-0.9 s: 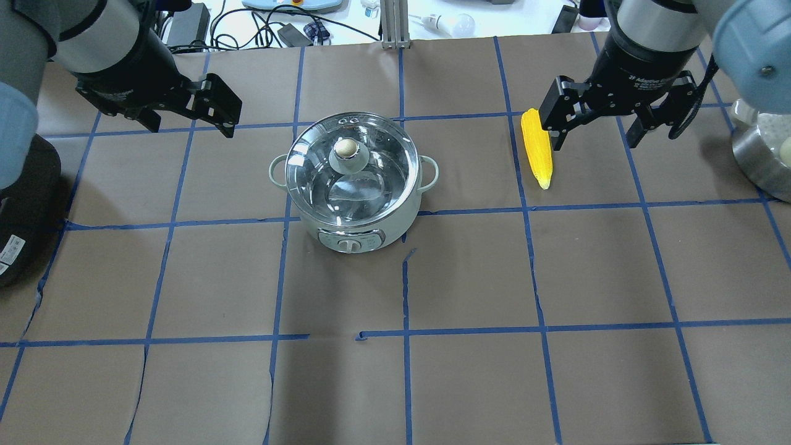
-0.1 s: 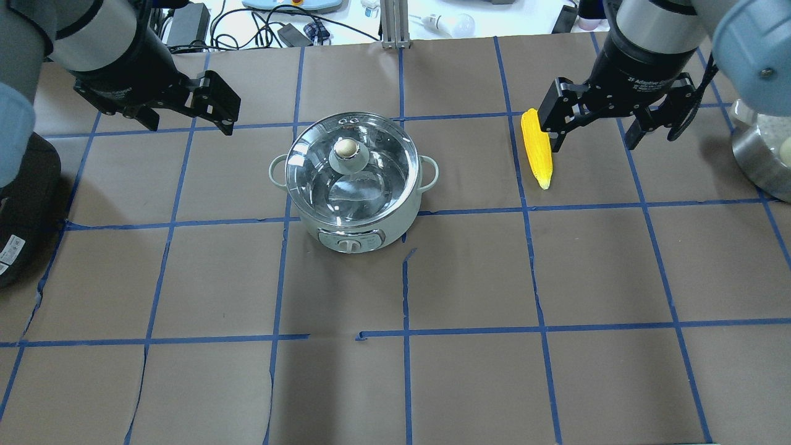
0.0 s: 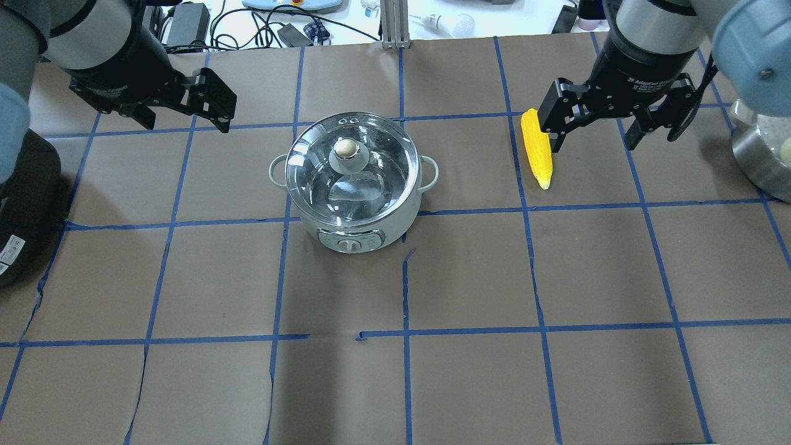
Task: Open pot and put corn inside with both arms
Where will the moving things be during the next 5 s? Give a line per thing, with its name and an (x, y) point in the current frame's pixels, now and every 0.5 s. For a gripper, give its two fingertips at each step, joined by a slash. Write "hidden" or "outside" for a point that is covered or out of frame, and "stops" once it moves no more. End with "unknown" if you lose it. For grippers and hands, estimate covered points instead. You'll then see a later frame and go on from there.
glass pot lid: (352, 168) (352, 168) (352, 168) (352, 168) (352, 168) (352, 168) (352, 168) (352, 168) (327, 156) (286, 145) (180, 156)
robot's left gripper: (157, 123)/(225, 126) (150, 121)/(219, 123) (150, 122)/(219, 124) (158, 120)/(226, 116) (250, 119)/(309, 109) (311, 136)/(363, 129) (324, 148)/(371, 143) (330, 153)/(368, 149) (331, 145)/(357, 142) (263, 120)/(292, 118) (162, 137)/(189, 136)
robot's right gripper: (556, 147)/(624, 145) (556, 147)/(624, 145) (556, 148)/(624, 146) (556, 149)/(624, 147) (556, 149)/(624, 147) (558, 148)/(625, 146) (563, 136)/(624, 137) (545, 132)/(595, 133) (534, 137)/(580, 138) (530, 139)/(573, 141) (524, 144)/(566, 145)

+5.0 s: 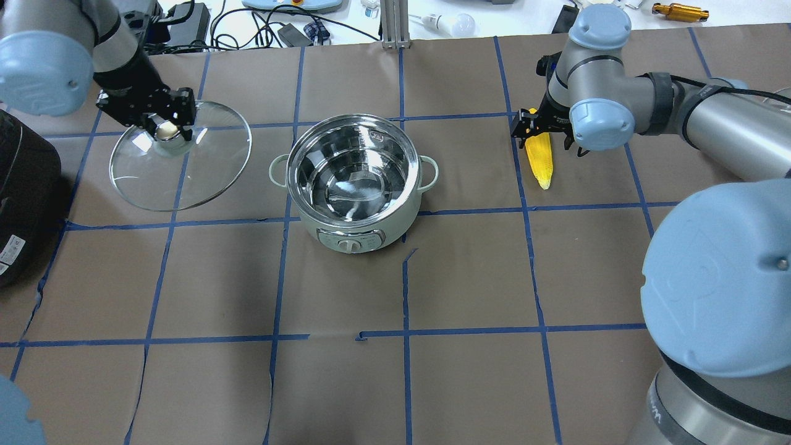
glass pot lid: (180, 156) (161, 191) (155, 209) (160, 213) (168, 221) stops
yellow corn cob: (536, 148) (536, 148) (539, 135) (534, 113) (442, 104) (365, 134) (359, 153) (359, 177) stops
robot's left gripper: (162, 137)/(189, 136) (137, 181)/(161, 181) (134, 195)/(157, 195) (142, 198)/(164, 198) (141, 202)/(164, 202) (131, 198)/(165, 198) (110, 177)/(156, 177) (87, 160)/(141, 158) (100, 139)/(165, 137) (131, 118)/(201, 113) (150, 86)/(217, 81)
robot's right gripper: (524, 144)/(566, 145) (516, 147)/(555, 148) (528, 148)/(545, 148) (526, 121)/(544, 121) (442, 112)/(445, 112) (368, 140)/(371, 140) (358, 158)/(369, 158) (341, 159)/(382, 159) (351, 135)/(401, 137) (456, 90)/(512, 96) (546, 99)/(611, 101)

